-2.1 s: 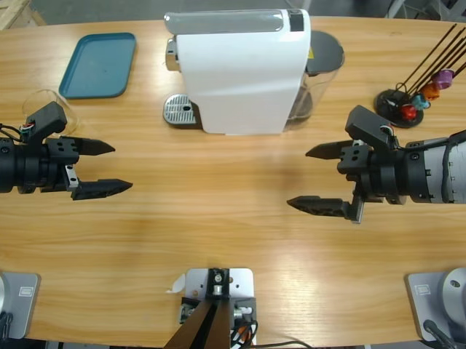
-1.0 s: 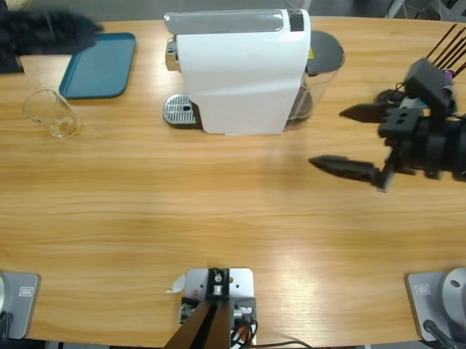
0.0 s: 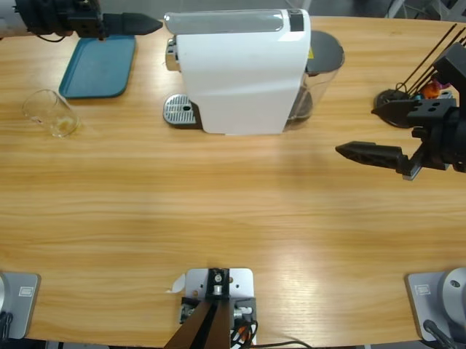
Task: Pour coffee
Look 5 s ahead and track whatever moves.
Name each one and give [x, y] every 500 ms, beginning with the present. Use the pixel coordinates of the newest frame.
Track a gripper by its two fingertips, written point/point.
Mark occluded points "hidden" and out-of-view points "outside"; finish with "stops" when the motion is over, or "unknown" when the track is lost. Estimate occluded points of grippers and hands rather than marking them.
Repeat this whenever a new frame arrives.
robot's left gripper: [141, 20]/outside [146, 21]/outside [145, 30]/outside [143, 19]/outside [141, 13]/outside [121, 35]/[107, 2] [141, 25]/outside [149, 27]/outside [150, 19]/outside [149, 15]/outside [153, 16]/outside

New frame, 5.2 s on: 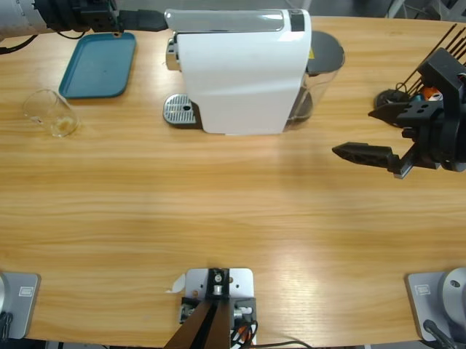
silver coffee machine lever: [224, 20] [232, 18] [279, 6] stops
robot's left gripper: [154, 10]/outside [153, 9]/outside outside outside outside/[26, 53] outside/[36, 115] outside/[37, 116] [1, 97]/[40, 117] stops
robot's right gripper: [349, 151]/[383, 115] [349, 151]/[383, 115] [349, 150]/[383, 115] [357, 140]/[395, 107] [418, 109]/[465, 97] [451, 69]/outside [440, 76]/outside [447, 74]/outside [438, 79]/outside [449, 81]/[459, 83] [451, 79]/[456, 80]

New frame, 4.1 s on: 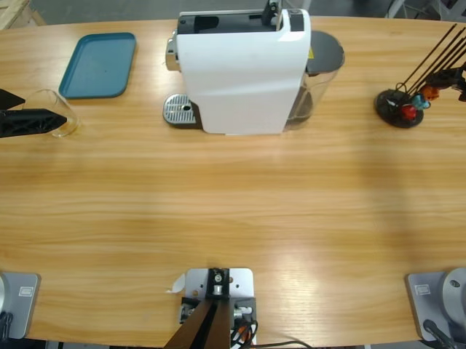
purple coffee capsule: [443, 79] [443, 78] [443, 78] [447, 73] [457, 63] hidden [419, 9] [319, 46] [231, 46] [185, 39] hidden
robot's left gripper: [2, 98]/[42, 119] [2, 100]/[42, 120] [3, 98]/[42, 118] [5, 98]/[45, 118] [14, 101]/[54, 121] [16, 101]/[55, 121] stops
robot's right gripper: [438, 79]/outside [451, 80]/[458, 81] [451, 79]/[456, 80] [457, 75]/[461, 76] outside outside outside [349, 46]/[352, 40] [208, 29]/[210, 22] [207, 13]/[208, 6] outside

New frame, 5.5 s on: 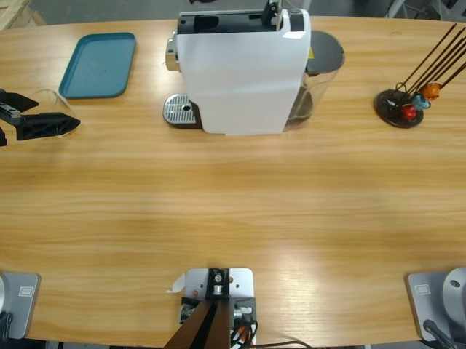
silver coffee machine lever: [279, 6] [279, 6] [279, 6] [279, 6] [281, 6] [282, 6] [282, 6] [281, 6] [280, 6] [274, 5] [266, 5]
purple coffee capsule: [198, 0] [197, 7] [197, 10] hidden hidden hidden hidden hidden hidden hidden hidden
robot's right gripper: outside [208, 0]/outside [206, 13]/[208, 7] [203, 34]/outside [213, 13]/outside outside outside outside outside outside outside

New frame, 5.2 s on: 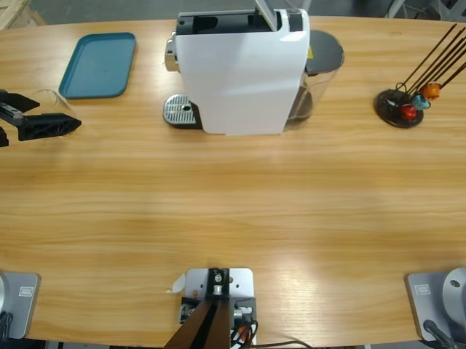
silver coffee machine lever: [263, 4] [254, 4] [242, 7] [236, 10] [232, 12] [230, 14] hidden hidden hidden [224, 22] [224, 22]
robot's left gripper: [20, 103]/[59, 123] [20, 103]/[59, 123] [20, 103]/[58, 122] [20, 103]/[58, 122] [20, 103]/[58, 122] [21, 104]/[58, 122] [21, 104]/[58, 122] [23, 105]/[59, 123] [22, 106]/[60, 125] [10, 102]/[48, 122] outside/[23, 119]
robot's right gripper: outside outside outside outside [184, 5]/[184, 5] [181, 10]/[181, 10] [177, 18]/[177, 18] [173, 38]/[173, 38] [176, 45]/outside [250, 155]/[297, 97] [313, 177]/[355, 124]

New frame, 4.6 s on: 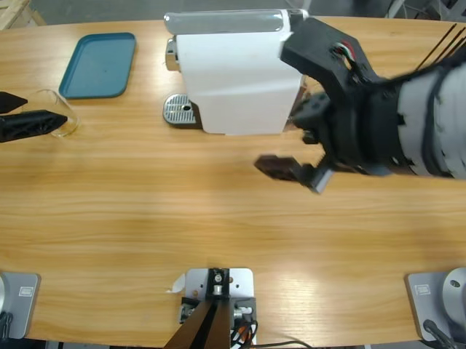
clear glass cup: [51, 113] [51, 113] [51, 113] [51, 113] [51, 113] [73, 116] [95, 119] [115, 115] [132, 95] [159, 95] [170, 88]
robot's left gripper: [5, 101]/[43, 120] outside/[13, 120] outside/[30, 93] outside/[32, 103] [15, 111]/[57, 105] [39, 108]/[54, 106] [54, 108]/[60, 107] [101, 106]/[106, 107] [124, 79]/[130, 83] [151, 81]/[156, 85] [168, 76]/[172, 81]
robot's right gripper: [264, 169]/[307, 110] [320, 177]/[362, 127] [337, 190]/[376, 146] [337, 189]/[375, 147] [338, 186]/[375, 147] [339, 185]/[375, 147] [340, 183]/[376, 146] [342, 181]/[377, 146] [342, 181]/[377, 146] [344, 183]/[378, 149] [345, 179]/[380, 146]

